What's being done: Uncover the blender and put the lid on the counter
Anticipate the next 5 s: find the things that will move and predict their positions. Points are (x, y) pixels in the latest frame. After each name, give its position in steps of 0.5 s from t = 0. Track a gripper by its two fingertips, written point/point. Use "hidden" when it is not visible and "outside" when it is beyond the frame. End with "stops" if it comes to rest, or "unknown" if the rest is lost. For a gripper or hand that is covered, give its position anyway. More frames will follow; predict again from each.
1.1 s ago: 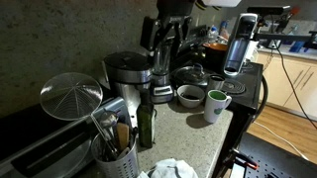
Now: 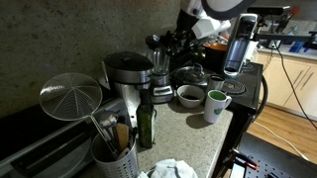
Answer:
black blender lid: (158, 42) (158, 42) (158, 42) (158, 42) (158, 42) (158, 42) (158, 42) (158, 42) (158, 39) (158, 35) (161, 35)
gripper: (184, 48)/(169, 54) (174, 42)/(160, 46) (176, 29)/(161, 33) (180, 30)/(165, 34) (179, 35)/(164, 38) (174, 35)/(160, 39) (166, 38)/(159, 40) (165, 38)/(158, 40) (164, 33)/(157, 35) (163, 27)/(156, 29) (165, 24)/(158, 27)

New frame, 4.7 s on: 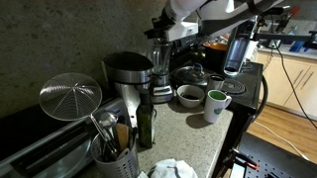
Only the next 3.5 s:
black blender lid: (157, 33) (164, 37) (171, 41) (178, 65) (177, 118) (187, 122) (198, 126) (205, 129)
gripper: (162, 25)/(155, 27) (170, 24)/(163, 27) (180, 30)/(173, 34) (186, 40)/(178, 44) (187, 51)/(179, 55) (189, 57)/(176, 64) (190, 58)/(174, 67) (193, 57)/(178, 67)

